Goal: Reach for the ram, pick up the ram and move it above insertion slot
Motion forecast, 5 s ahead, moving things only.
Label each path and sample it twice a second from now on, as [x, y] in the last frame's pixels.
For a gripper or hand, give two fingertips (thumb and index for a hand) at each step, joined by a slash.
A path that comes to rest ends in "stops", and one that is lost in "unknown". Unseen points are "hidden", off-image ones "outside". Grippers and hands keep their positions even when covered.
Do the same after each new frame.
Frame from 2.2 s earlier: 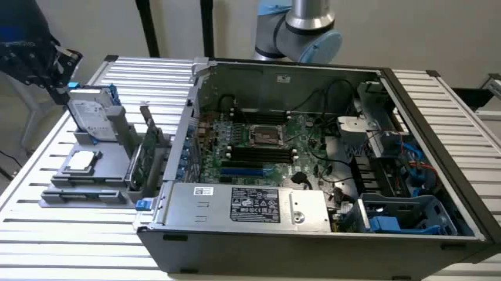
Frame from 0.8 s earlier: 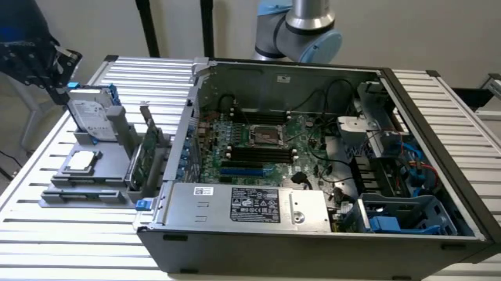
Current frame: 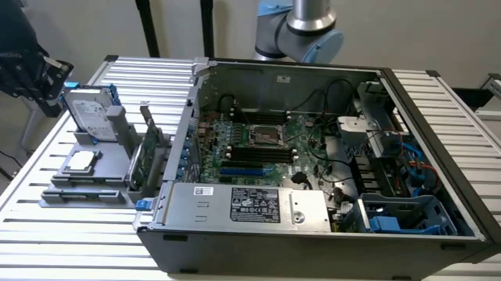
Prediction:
gripper: [57, 113]/[56, 113] [52, 122]/[51, 122] [52, 130]/[51, 130] [56, 137]/[55, 137] [62, 142]/[61, 142] stops

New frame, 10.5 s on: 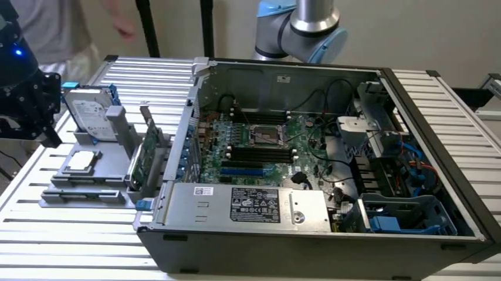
human hand: [133, 37]/[128, 41] [222, 44]/[216, 50] [305, 51]/[303, 56] [393, 44]/[398, 50] outside outside outside outside outside outside outside
gripper: [55, 145]/[55, 146] [57, 146]/[56, 147] [59, 147]/[58, 147] [60, 145]/[57, 149] [63, 141]/[55, 154] [65, 143]/[55, 159] [67, 147]/[57, 163] [69, 150]/[60, 167] [71, 154]/[63, 170] [73, 157]/[65, 174] [76, 161]/[68, 177]

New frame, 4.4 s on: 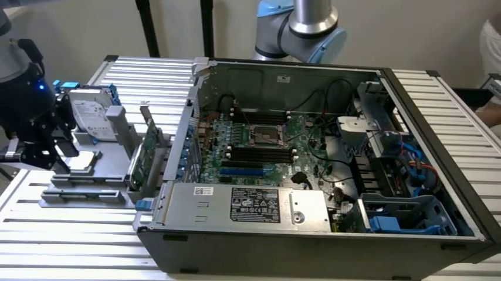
gripper: [73, 157]/[65, 173] [75, 160]/[67, 176] [77, 163]/[70, 179] [79, 167]/[72, 183] [81, 170]/[74, 186] [83, 173]/[76, 188] [84, 176]/[78, 191] [85, 179]/[79, 195] [86, 183]/[80, 198] [88, 186]/[81, 202] [90, 189]/[83, 204]

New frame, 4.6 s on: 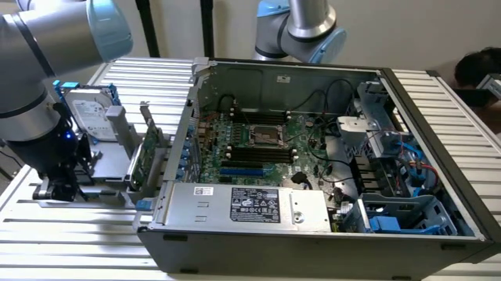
green RAM stick: [81, 195] [81, 195] [81, 195] [81, 195] [81, 196] [81, 196] [81, 197] [80, 195] [78, 192] [74, 186] [70, 180]
gripper: [88, 186]/[82, 202] [90, 189]/[84, 204] [90, 189]/[84, 205] [90, 190]/[84, 205] [89, 193]/[85, 202] [88, 197]/[87, 199] [87, 197]/[87, 198] [87, 197]/[87, 198] [86, 194]/[85, 196] [81, 188]/[81, 189] [77, 181]/[77, 182]

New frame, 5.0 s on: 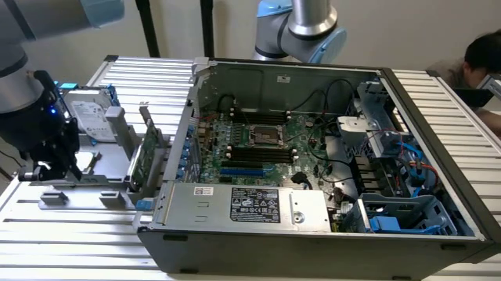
green RAM stick: [70, 180] [68, 173] [69, 164] [74, 155] [79, 146] [89, 138] [103, 129] [118, 125] [135, 123] [151, 122] [168, 122]
gripper: [77, 181]/[77, 182] [75, 173]/[74, 175] [77, 165]/[76, 167] [86, 157]/[85, 158] [96, 147]/[95, 149] [106, 137]/[106, 138] [118, 127]/[118, 129] [133, 122]/[133, 123] [150, 120]/[150, 122] [167, 120]/[167, 121] [184, 120]/[184, 121]

